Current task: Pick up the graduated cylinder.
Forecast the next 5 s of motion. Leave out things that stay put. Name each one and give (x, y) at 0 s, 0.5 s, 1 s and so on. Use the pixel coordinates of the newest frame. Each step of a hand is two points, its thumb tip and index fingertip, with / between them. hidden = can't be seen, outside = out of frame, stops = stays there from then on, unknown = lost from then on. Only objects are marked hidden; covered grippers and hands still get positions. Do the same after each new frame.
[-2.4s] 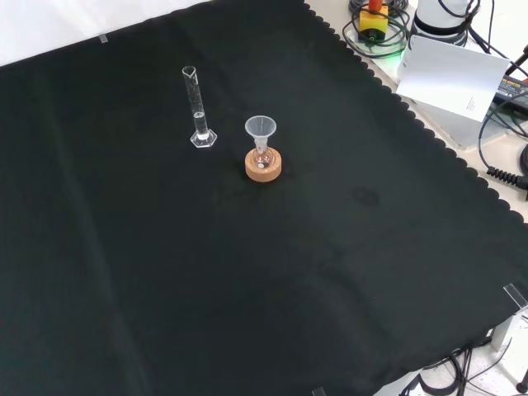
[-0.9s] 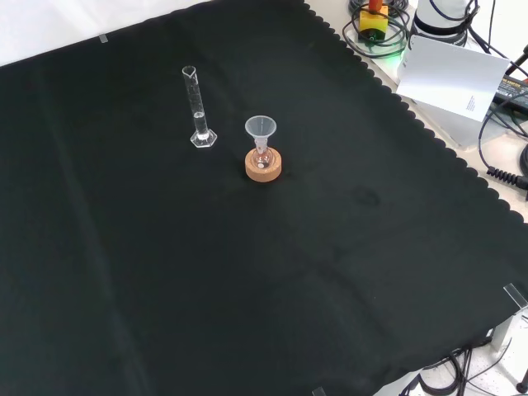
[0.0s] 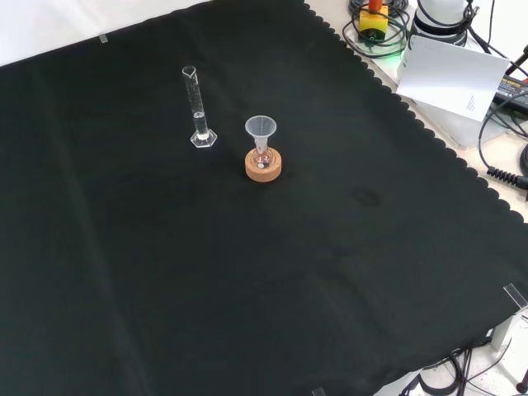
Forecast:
white and black robot hand: outside outside (190, 29)/(153, 22) outside outside outside (211, 76)/(171, 77) (215, 84)/(175, 89) (217, 92)/(179, 99) (216, 99)/(181, 108) (215, 103)/(181, 112)

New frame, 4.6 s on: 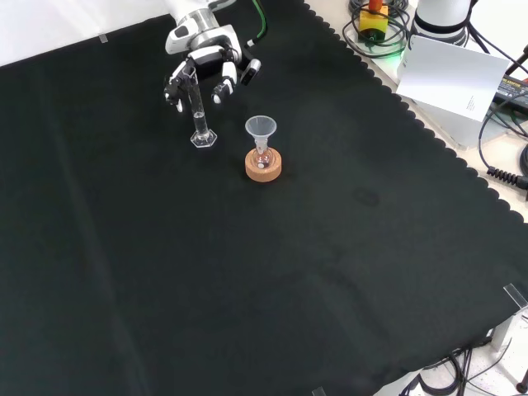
white and black robot hand: (215, 101)/(181, 110) (215, 104)/(181, 113) (215, 105)/(183, 115) (213, 106)/(184, 115) (212, 106)/(185, 115) (211, 107)/(186, 116) (208, 110)/(187, 120) (206, 111)/(188, 121) (205, 111)/(189, 120) (204, 111)/(189, 116) (203, 108)/(187, 111)

